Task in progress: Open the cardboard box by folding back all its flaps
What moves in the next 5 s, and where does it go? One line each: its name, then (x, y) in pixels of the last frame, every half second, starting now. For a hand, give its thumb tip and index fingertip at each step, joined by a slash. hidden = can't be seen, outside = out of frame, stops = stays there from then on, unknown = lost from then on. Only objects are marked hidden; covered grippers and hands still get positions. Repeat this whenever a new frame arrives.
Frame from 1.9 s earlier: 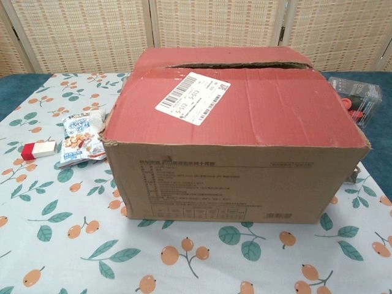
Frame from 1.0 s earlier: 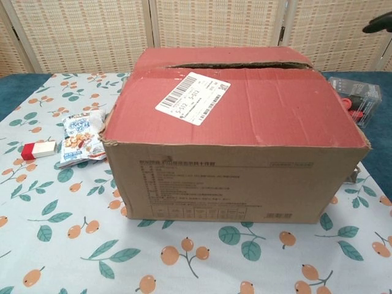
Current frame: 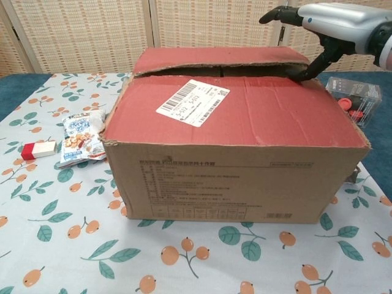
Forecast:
cardboard box with red flaps: (232, 135) (232, 129) (231, 119) (230, 117) (232, 135) (232, 135) (232, 135) (232, 135) (233, 134) (232, 120) (232, 140)
right robot hand: (290, 76)/(260, 21) (272, 44)/(250, 4) (273, 7)/(258, 0) outside (276, 1)/(263, 0) (338, 22)/(325, 0) (329, 30)/(304, 7) (319, 45)/(287, 20) (334, 42)/(291, 13) outside outside

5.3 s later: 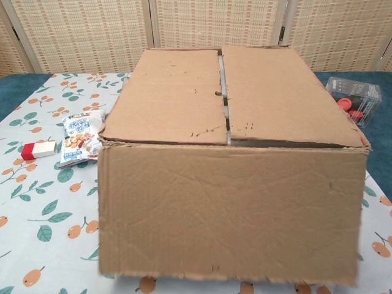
cardboard box with red flaps: (232, 167) (232, 170) (232, 168) (232, 168) (232, 168) (233, 168) (240, 167) (254, 167) (265, 167) (269, 170) (269, 171)
right robot hand: outside (320, 58)/(306, 33) (235, 71)/(248, 66) (196, 82)/(219, 75) (197, 91)/(221, 83) (204, 95)/(228, 86) (215, 86)/(238, 78) (250, 50)/(275, 43) outside outside outside

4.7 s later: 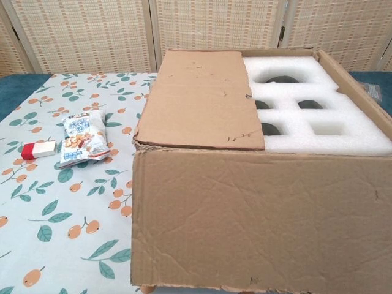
cardboard box with red flaps: (269, 171) (269, 171) (269, 171) (269, 171) (269, 171) (269, 171) (269, 171) (269, 171) (262, 171) (258, 170) (250, 168)
left robot hand: outside outside (69, 76)/(108, 37) (144, 53)/(172, 68) (202, 35)/(222, 73) (242, 40)/(260, 75) (258, 59)/(275, 90) (252, 66)/(264, 97) (239, 61)/(247, 94) (230, 58)/(240, 89) (226, 52)/(234, 83)

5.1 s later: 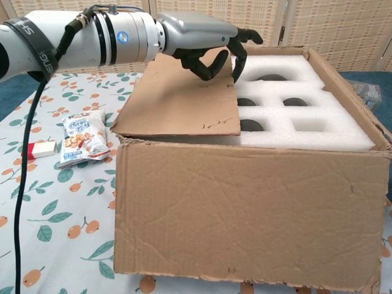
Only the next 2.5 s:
cardboard box with red flaps: (249, 168) (244, 166) (244, 164) (242, 163) (234, 158) (236, 162)
left robot hand: (225, 51)/(233, 83) (219, 37)/(227, 65) (203, 12)/(215, 32) (168, 0)/(183, 0) outside outside

